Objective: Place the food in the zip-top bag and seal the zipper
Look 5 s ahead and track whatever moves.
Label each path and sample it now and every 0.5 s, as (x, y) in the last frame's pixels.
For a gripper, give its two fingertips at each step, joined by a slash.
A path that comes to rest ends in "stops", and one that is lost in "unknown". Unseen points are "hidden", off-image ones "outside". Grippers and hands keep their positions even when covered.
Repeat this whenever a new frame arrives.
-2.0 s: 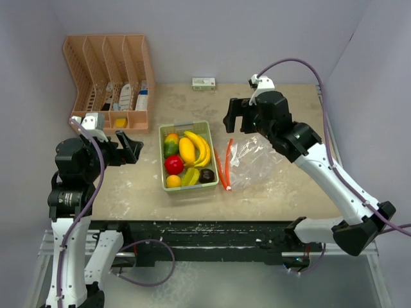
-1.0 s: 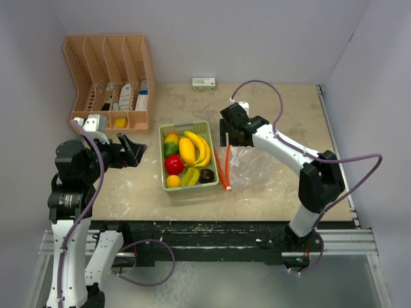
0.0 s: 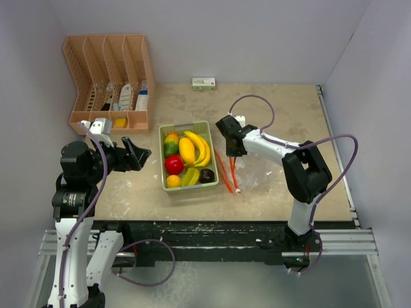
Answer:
clear zip-top bag with orange zipper: (256, 163) (252, 150) (235, 143) (229, 139) (229, 132) (229, 132) (222, 133) (195, 138) (159, 141) (135, 145) (139, 158)
robot's left gripper: (129, 149)/(150, 151) (150, 142)/(160, 145) (182, 141)/(192, 143) (196, 136)/(209, 137) (202, 131)/(208, 132) (201, 130)/(206, 130) (207, 136)/(207, 136) (169, 130)/(169, 130) (136, 140)/(136, 140) (115, 143)/(115, 143) (130, 153)/(130, 153)
robot's right gripper: (235, 154)/(236, 154) (233, 128)/(233, 128) (211, 121)/(212, 121) (204, 120)/(204, 120) (206, 119)/(206, 119) (207, 121)/(207, 121) (206, 126)/(207, 126) (224, 120)/(224, 120) (188, 130)/(200, 125) (183, 127)/(197, 122) (181, 154)/(198, 148)

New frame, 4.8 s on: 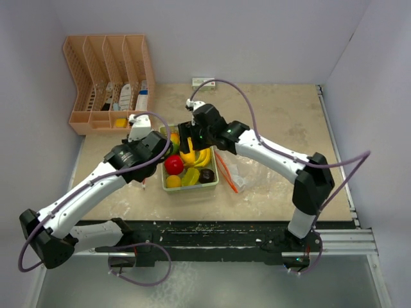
clear zip-top bag with orange zipper: (140, 159) (136, 154) (134, 154) (133, 155) (136, 156) (138, 154) (140, 152) (140, 151) (136, 149) (138, 147) (146, 152)
yellow mango: (187, 150) (186, 150) (186, 149) (186, 147) (183, 143) (174, 144) (166, 145) (156, 149) (155, 152) (157, 145) (162, 151)
robot's left gripper: (130, 153)/(130, 153) (120, 152)/(120, 152) (118, 154)/(118, 154) (117, 155)/(117, 155) (124, 158)/(124, 158) (134, 154)/(134, 154) (138, 153)/(138, 153) (141, 153)/(141, 153) (139, 151)/(139, 151) (146, 150)/(146, 150) (155, 148)/(155, 148)
robot's right gripper: (180, 148)/(197, 143) (179, 158)/(196, 153) (178, 152)/(196, 149) (180, 150)/(194, 148) (177, 140)/(190, 137) (175, 147)/(185, 143) (160, 147)/(163, 145) (152, 150)/(154, 148) (150, 156)/(155, 157) (147, 146)/(158, 146) (147, 139)/(167, 140)

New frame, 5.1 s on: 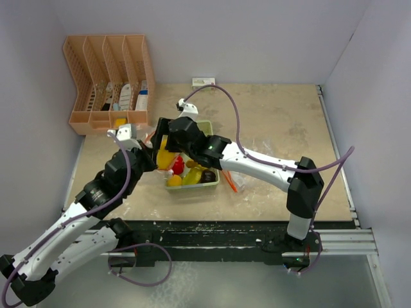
clear zip-top bag with orange zipper: (148, 154) (149, 160) (145, 161) (136, 162) (135, 163) (134, 163) (134, 163) (134, 163) (135, 163) (138, 164) (143, 167)
yellow mango: (164, 155) (144, 173) (145, 175) (135, 177) (134, 177) (134, 177) (134, 177) (134, 177) (134, 177) (138, 178) (143, 178)
bunch of yellow bananas: (201, 151) (201, 151) (201, 151) (201, 151) (201, 151) (201, 151) (201, 149) (205, 146) (191, 139) (166, 151) (158, 168)
green and orange papaya: hidden (173, 144) (173, 144) (173, 144) (173, 144) (173, 144) (174, 144) (183, 143) (186, 142) (186, 142) hidden
robot's left gripper: (156, 148)/(156, 148) (150, 150)/(150, 150) (134, 155)/(134, 155) (125, 157)/(125, 157) (124, 157)/(124, 157) (122, 158)/(122, 158) (122, 158)/(122, 158) (122, 158)/(122, 158) (122, 159)/(122, 159) (129, 159)/(129, 159) (139, 159)/(139, 159)
robot's right gripper: (152, 140)/(173, 141) (156, 160)/(177, 152) (162, 151)/(179, 136) (179, 162)/(200, 155) (182, 168)/(201, 157) (187, 168)/(199, 153) (187, 171)/(194, 159) (186, 158)/(186, 157) (176, 143)/(177, 141) (166, 161)/(165, 160) (163, 170)/(162, 169)

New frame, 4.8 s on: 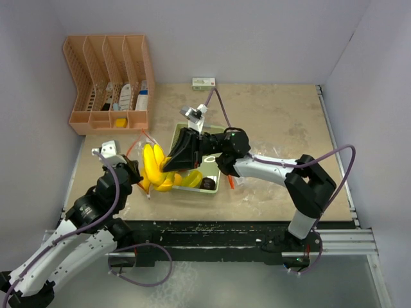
clear zip-top bag with orange zipper: (143, 166) (145, 170) (148, 173) (149, 172) (151, 170) (136, 171) (127, 175) (126, 177) (126, 177) stops
yellow mango: (143, 179) (142, 177) (143, 176) (145, 177) (146, 178) (126, 181) (115, 185) (114, 186) (114, 188) (114, 188) (117, 189)
bunch of yellow bananas: (158, 167) (159, 168) (162, 166) (159, 168) (157, 169) (139, 169) (130, 172) (130, 174) (130, 175) (130, 176) (133, 178)
yellow-green star fruit: (192, 179) (192, 179) (192, 179) (192, 179) (192, 179) (192, 179) (192, 179) (192, 177) (193, 175) (195, 175) (193, 156)
robot's left gripper: (136, 161)/(136, 161) (139, 158)/(139, 158) (138, 160)/(138, 160) (148, 158)/(148, 158) (144, 154)/(144, 154) (122, 155)/(122, 155) (110, 159)/(110, 159) (108, 162)/(108, 162) stops
robot's right gripper: (162, 169)/(161, 168) (159, 169)/(158, 168) (161, 157)/(160, 157) (151, 145)/(152, 143) (150, 161)/(159, 149) (180, 154)/(196, 147) (190, 182)/(206, 176) (186, 183)/(201, 177) (185, 172)/(203, 168) (188, 172)/(201, 169) (186, 162)/(197, 159)

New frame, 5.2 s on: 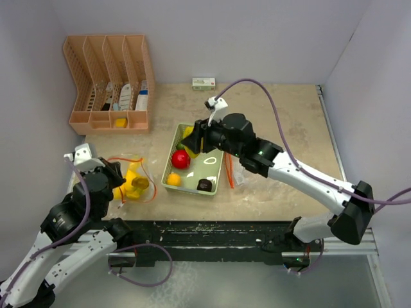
clear zip-top bag with orange zipper: (131, 179) (149, 176) (154, 175) (154, 174) (153, 174) (154, 168) (157, 158) (161, 146) (159, 138) (158, 130) (159, 128)
yellow mango: (119, 189) (141, 184) (146, 181) (144, 181) (143, 180) (146, 176) (152, 168) (153, 155) (153, 147) (153, 139) (154, 135)
bunch of yellow bananas: (136, 180) (154, 178) (157, 177) (157, 176) (156, 176) (155, 169) (156, 156) (160, 142) (161, 137) (162, 132) (163, 130)
yellow-green star fruit: (191, 142) (172, 160) (166, 169) (162, 171) (159, 169) (158, 169) (157, 170) (158, 164) (156, 156) (157, 150) (160, 148)
robot's left gripper: (118, 162)/(118, 162) (148, 158)/(148, 158) (148, 155)/(148, 155) (148, 154)/(148, 154) (147, 154)/(147, 154) (144, 156)/(144, 156) (142, 160)/(146, 159) (128, 162)/(150, 161) (142, 165)/(163, 166) (137, 165)/(154, 164) (147, 156)/(156, 157)
robot's right gripper: (182, 142)/(193, 137) (163, 162)/(169, 154) (162, 177)/(169, 171) (149, 170)/(157, 165) (149, 169)/(168, 161) (156, 173)/(171, 166) (160, 150)/(160, 150) (166, 132)/(166, 132) (159, 121)/(159, 121) (160, 117)/(160, 117) (159, 111)/(159, 111)

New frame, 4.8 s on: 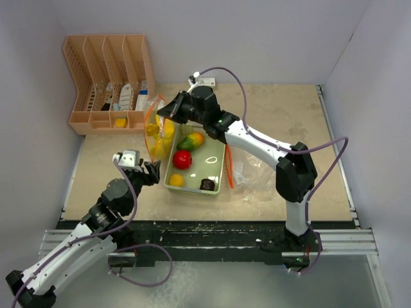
clear zip-top bag with orange zipper: (159, 128) (160, 128) (160, 144) (159, 164) (160, 183) (164, 189) (168, 189) (175, 190) (179, 187) (182, 184) (181, 184)
yellow mango: (153, 136) (156, 134) (146, 158) (140, 187) (152, 208) (150, 213) (150, 210) (156, 206) (157, 202) (156, 199) (155, 197)
bunch of yellow bananas: (163, 130) (164, 131) (161, 146) (158, 165) (162, 187) (172, 190) (176, 195) (182, 195) (185, 191) stops
yellow-green star fruit: (159, 148) (162, 148) (155, 163) (149, 180) (153, 198) (153, 199) (153, 196) (157, 195) (161, 191) (163, 188) (163, 186)
robot's left gripper: (143, 158)/(158, 160) (152, 153)/(153, 153) (142, 147)/(143, 148) (156, 163)/(157, 164) (156, 164)/(157, 165) (157, 171)/(157, 172) (163, 173)/(164, 173) (163, 174)/(163, 175) (151, 170)/(157, 185) (154, 157)/(163, 174) (169, 156)/(173, 163)
robot's right gripper: (159, 112)/(159, 112) (160, 111)/(160, 111) (172, 126)/(186, 121) (174, 160)/(172, 134) (163, 183)/(154, 156) (159, 180)/(152, 152) (162, 183)/(156, 154) (164, 182)/(162, 175) (174, 165)/(174, 165) (174, 170)/(174, 170) (173, 170)/(173, 169)

